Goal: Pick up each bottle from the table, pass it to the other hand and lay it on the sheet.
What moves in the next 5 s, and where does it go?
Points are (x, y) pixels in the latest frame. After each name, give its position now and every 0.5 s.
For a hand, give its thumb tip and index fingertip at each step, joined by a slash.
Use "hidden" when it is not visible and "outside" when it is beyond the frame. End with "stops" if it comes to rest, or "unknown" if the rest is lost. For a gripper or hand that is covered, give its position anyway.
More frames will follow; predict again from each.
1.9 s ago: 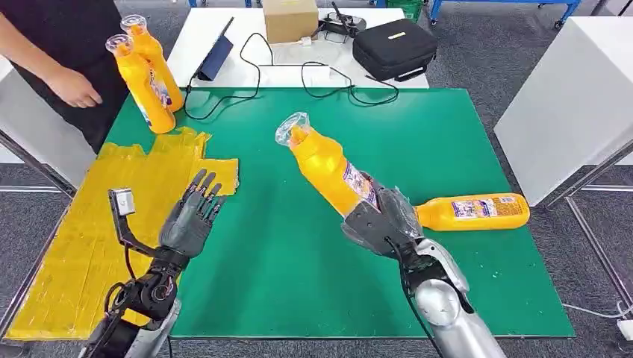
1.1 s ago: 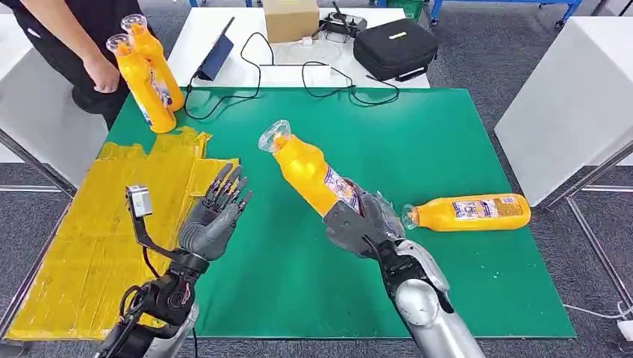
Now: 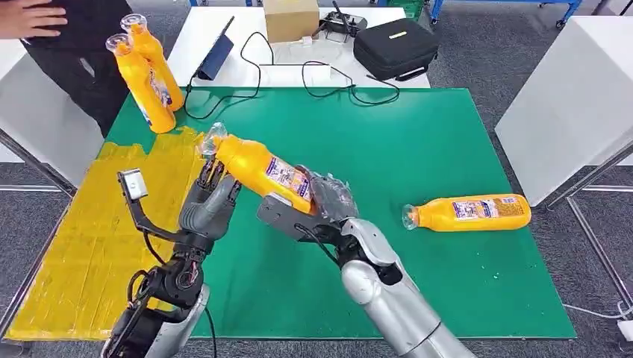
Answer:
orange juice bottle: (262, 173) (252, 179) (242, 186) (248, 186) (251, 188) (246, 191) (245, 193) (247, 195) (245, 188) (249, 180) (252, 177)
left robot hand: (233, 178)/(213, 156) (229, 175)/(207, 153) (224, 172)/(202, 149) (235, 173)/(213, 148) (243, 176)/(219, 150) (238, 177)/(215, 155) (229, 175)/(215, 160) (220, 172)/(218, 164) (235, 174)/(216, 155) (237, 167)/(217, 145) (239, 165)/(219, 141)
right robot hand: (287, 217)/(300, 167) (274, 220)/(290, 172) (262, 223)/(281, 176) (266, 222)/(285, 178) (269, 223)/(287, 179) (264, 226)/(282, 181) (262, 228)/(281, 182) (263, 228)/(282, 183) (262, 222)/(279, 176) (266, 215)/(283, 169) (269, 212)/(285, 168)
human hand: (49, 1)/(65, 11) (49, 4)/(67, 13) (49, 7)/(69, 14) (45, 10)/(64, 18) stops

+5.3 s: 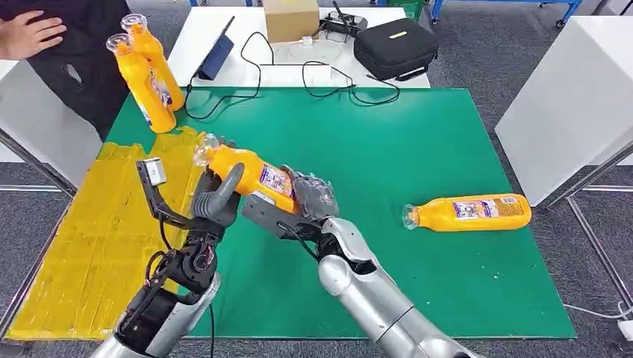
orange juice bottle: (253, 176) (311, 136) (324, 143) (297, 148) (270, 152) (242, 156) (231, 162) (220, 169) (209, 174) (175, 171) (143, 176)
left robot hand: (240, 164)/(220, 138) (189, 170)/(158, 145) (200, 180)/(181, 153) (215, 170)/(195, 147) (231, 161)/(208, 141) (246, 151)/(222, 136) (246, 158)/(221, 140) (246, 165)/(220, 144) (237, 168)/(215, 145) (207, 164)/(179, 137) (177, 184)/(151, 142)
right robot hand: (270, 211)/(286, 167) (310, 188)/(336, 141) (324, 196)/(349, 140) (303, 197)/(325, 144) (282, 198)/(300, 147) (260, 199)/(276, 150) (251, 204)/(264, 153) (242, 210)/(251, 155) (238, 217)/(249, 157) (272, 218)/(287, 158) (342, 211)/(362, 158)

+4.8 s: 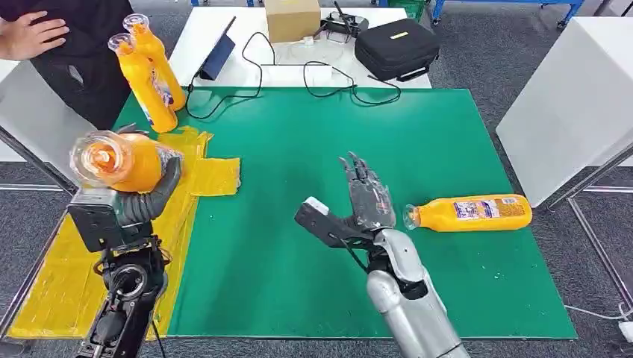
orange juice bottle: (133, 163) (158, 196) (183, 210) (195, 215) (180, 198) (112, 130) (115, 104) (119, 78) (121, 67) stops
left robot hand: (176, 158)/(133, 126) (179, 223)/(176, 166) (197, 236)/(192, 186) (181, 227)/(170, 175) (136, 206)/(127, 150) (78, 192)/(101, 154) (76, 192)/(100, 153) (75, 192)/(99, 153) (71, 191)/(95, 152) (66, 191)/(91, 151) (64, 192)/(91, 152)
right robot hand: (324, 214)/(341, 158) (368, 207)/(393, 157) (391, 217)/(415, 163) (408, 222)/(442, 164) (434, 228)/(479, 168) (501, 245)/(528, 186) (519, 236)/(543, 185) (537, 226)/(559, 183) (532, 220)/(548, 181) (514, 222)/(528, 182) (503, 236)/(512, 188)
human hand: (46, 14)/(64, 22) (46, 14)/(64, 23) (46, 15)/(64, 23) (96, 88)/(99, 102) (148, 169)/(136, 192) (88, 107)/(89, 138) (81, 110)/(80, 133) (75, 113)/(70, 127) (90, 112)/(84, 120) (95, 109)/(99, 117) (91, 111)/(100, 120)

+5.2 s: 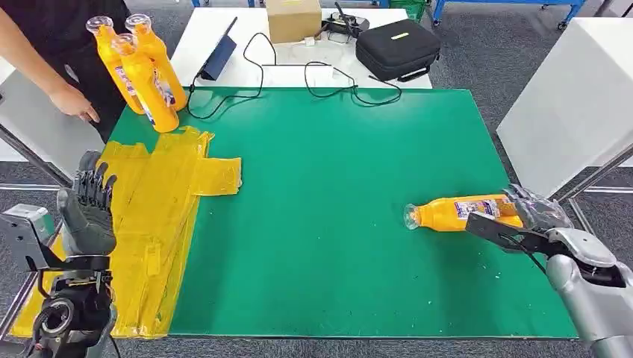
orange juice bottle: (468, 213) (468, 213) (468, 212) (468, 222) (467, 225) (465, 225) (448, 222) (410, 211) (318, 151) (281, 139) (266, 147)
left robot hand: (63, 192)/(92, 152) (57, 191)/(87, 153) (54, 186)/(86, 148) (66, 179)/(98, 142) (70, 176)/(102, 140) (72, 172)/(103, 136) (78, 177)/(110, 141) (83, 185)/(125, 150) (182, 196)/(208, 145) (256, 188)/(240, 123) (268, 173)/(231, 119)
right robot hand: (500, 244)/(504, 190) (486, 243)/(486, 190) (480, 242)/(479, 191) (476, 243)/(477, 203) (474, 244)/(474, 208) (471, 245)/(472, 210) (454, 242)/(455, 206) (407, 235)/(419, 201) (312, 186)/(340, 151) (279, 179)/(312, 142) (268, 187)/(302, 148)
human hand: (92, 113)/(99, 122) (101, 118)/(95, 123) (97, 122)/(89, 124) (103, 121)/(95, 124) (104, 120)/(97, 123) (107, 119)/(100, 122) (105, 120)/(97, 124) (111, 113)/(104, 117) stops

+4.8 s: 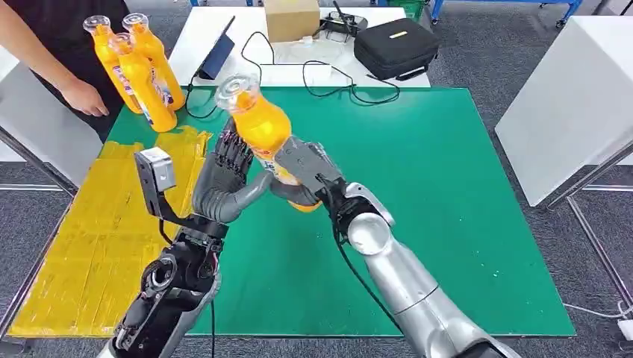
orange juice bottle: (270, 143) (261, 151) (252, 158) (254, 160) (244, 160) (231, 165) (222, 173) (200, 174) (161, 185) (165, 201) (179, 218)
left robot hand: (270, 174)/(234, 119) (266, 171)/(226, 121) (261, 178)/(235, 111) (263, 184)/(246, 114) (255, 185)/(241, 118) (245, 192)/(231, 130) (237, 199)/(222, 141) (231, 190)/(202, 139) (194, 206)/(167, 152) (193, 226)/(172, 172) (203, 246)/(187, 192)
right robot hand: (271, 186)/(305, 145) (264, 189)/(299, 151) (259, 197)/(282, 153) (260, 200)/(283, 156) (247, 200)/(272, 156) (236, 206)/(260, 162) (227, 216)/(249, 167) (219, 218)/(249, 177) (321, 236)/(330, 184) (363, 237)/(365, 180) (383, 233)/(383, 174)
human hand: (108, 113)/(100, 116) (116, 108)/(108, 112) (117, 105)/(112, 118) (121, 105)/(108, 109) (118, 108)/(111, 115) (103, 115)/(97, 121) (98, 118)/(90, 121) (101, 115)/(93, 119) (98, 114)/(90, 117) (96, 118)/(87, 120) (94, 123)/(84, 124)

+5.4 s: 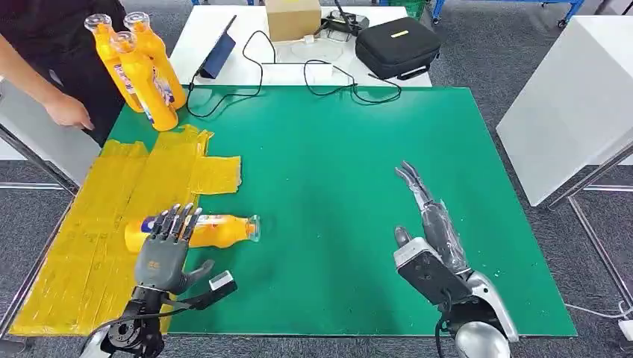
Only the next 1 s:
orange juice bottle: (191, 231) (162, 200) (133, 168)
left robot hand: (212, 262)/(200, 209) (182, 249)/(198, 187) (152, 235)/(197, 165)
right robot hand: (400, 230)/(398, 169) (425, 237)/(416, 162) (451, 244)/(434, 155)
human hand: (93, 128)/(82, 128) (102, 133)/(92, 153) (111, 138)/(101, 179)

